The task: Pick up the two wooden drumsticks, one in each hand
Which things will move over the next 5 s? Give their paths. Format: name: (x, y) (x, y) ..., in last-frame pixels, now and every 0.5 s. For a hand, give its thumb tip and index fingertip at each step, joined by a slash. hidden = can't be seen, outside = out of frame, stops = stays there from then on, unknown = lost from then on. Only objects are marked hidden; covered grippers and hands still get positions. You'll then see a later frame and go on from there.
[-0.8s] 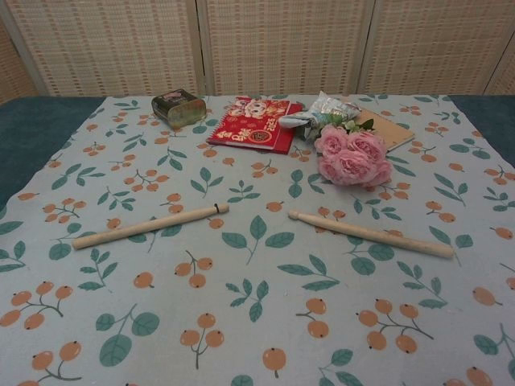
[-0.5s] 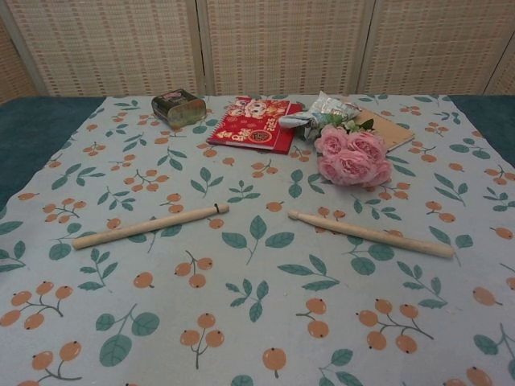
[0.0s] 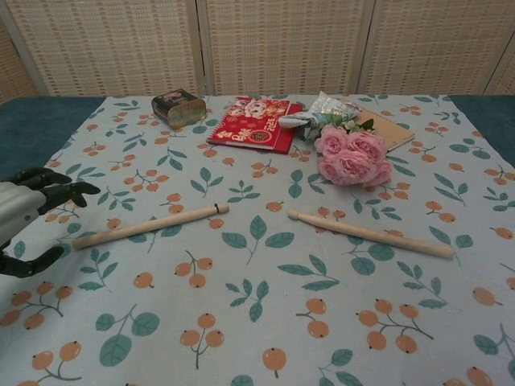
wooden drumstick with black band: (150, 226) (150, 226) (146, 226) (140, 220) (123, 190) (106, 174) (103, 173) (100, 162) (109, 144) (158, 141) (200, 146)
plain wooden drumstick: (371, 233) (371, 233) (371, 233) (371, 233) (371, 233) (372, 235) (375, 237) (372, 232) (345, 198) (301, 169) (277, 162)
left robot hand: (62, 249)/(85, 204) (118, 252)/(142, 217) (112, 247)/(128, 223) (106, 238)/(114, 222) (87, 211)/(95, 195) (67, 196)/(76, 178) (65, 195)/(73, 178) (63, 185)/(70, 168) (71, 174)/(78, 157) (113, 176)/(121, 158) (149, 183)/(158, 162)
right robot hand: outside outside outside outside outside (413, 259)/(399, 230) (411, 259)/(405, 242) (408, 255)/(404, 239) (387, 230)/(383, 210) (351, 210)/(347, 187) (331, 205)/(328, 182)

